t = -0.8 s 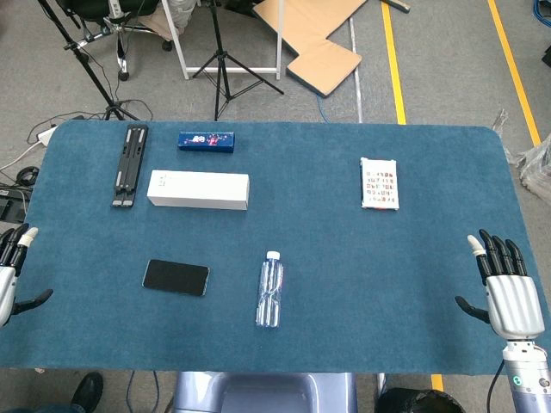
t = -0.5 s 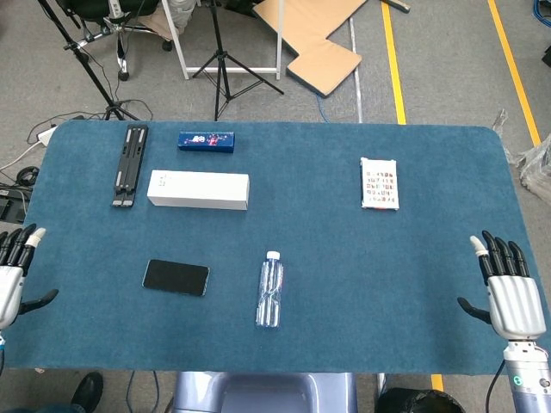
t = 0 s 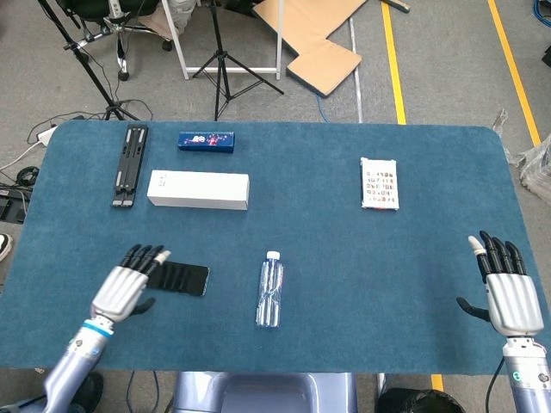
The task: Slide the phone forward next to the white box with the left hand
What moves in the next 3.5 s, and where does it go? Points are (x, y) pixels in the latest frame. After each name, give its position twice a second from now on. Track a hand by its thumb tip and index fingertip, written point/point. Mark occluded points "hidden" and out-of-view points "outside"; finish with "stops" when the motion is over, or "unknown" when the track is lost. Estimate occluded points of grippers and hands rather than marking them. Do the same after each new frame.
smartphone with turquoise back: (176, 277) (176, 277) (176, 275) (174, 275) (170, 278) (176, 252) (180, 230) (182, 229)
left robot hand: (154, 299)/(169, 252) (176, 298)/(195, 258) (178, 293)/(194, 256) (175, 290)/(192, 263) (173, 286)/(188, 269) (181, 258)/(195, 231) (186, 233)/(198, 195) (181, 226)/(189, 175)

